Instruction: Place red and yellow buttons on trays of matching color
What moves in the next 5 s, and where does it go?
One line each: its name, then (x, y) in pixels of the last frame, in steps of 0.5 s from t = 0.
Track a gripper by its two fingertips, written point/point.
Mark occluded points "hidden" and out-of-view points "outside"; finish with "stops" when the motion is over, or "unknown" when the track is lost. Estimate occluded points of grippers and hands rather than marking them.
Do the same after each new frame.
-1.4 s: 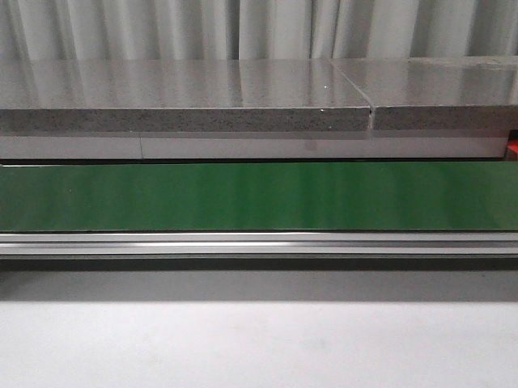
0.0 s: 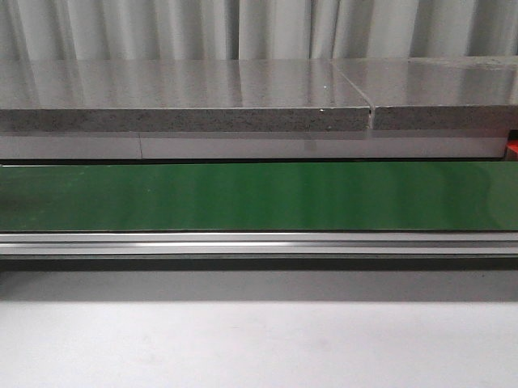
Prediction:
red mushroom push button: hidden hidden hidden (1, 167) (13, 166) (39, 166) (67, 165) (99, 164) (129, 164) (159, 163) (189, 163)

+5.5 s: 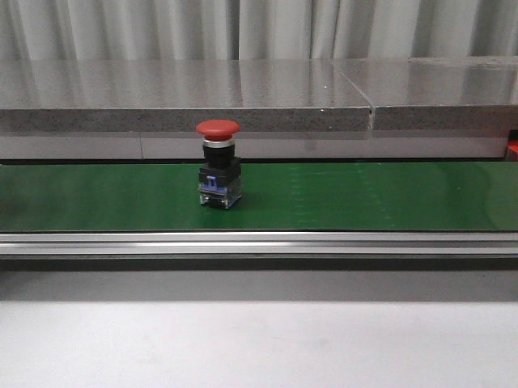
red mushroom push button: (219, 163) (250, 163) (280, 163) (310, 162) (341, 162) (373, 162) (405, 162) (438, 162) (472, 162) (504, 162) (516, 165)
yellow mushroom push button: hidden hidden hidden (8, 167) (34, 166) (64, 166) (94, 166) (126, 166) (159, 165) (191, 165) (223, 165)

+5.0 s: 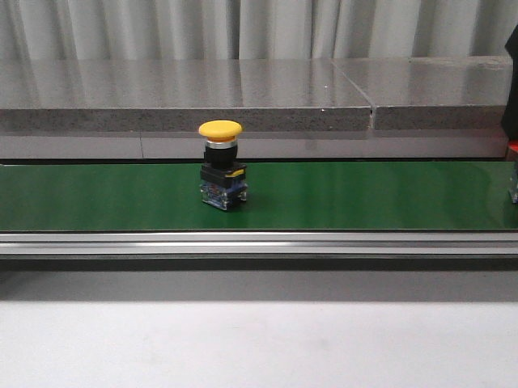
yellow mushroom push button: (223, 165) (252, 164) (283, 164) (314, 164) (348, 163) (379, 163) (412, 163) (446, 163) (479, 163) (506, 162) (516, 158)
robot's right gripper: outside outside outside outside outside outside outside outside (487, 112)/outside (465, 150)/(512, 150) outside

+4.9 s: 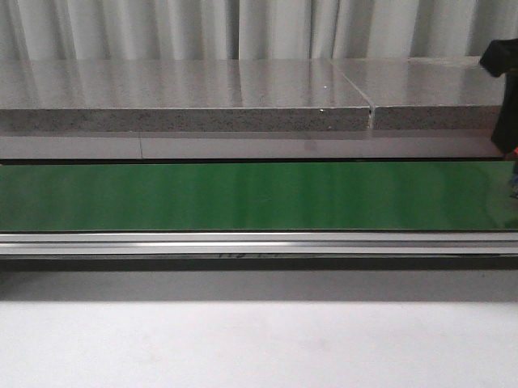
robot's right gripper: (498, 144)/outside outside outside outside outside outside outside outside outside stops

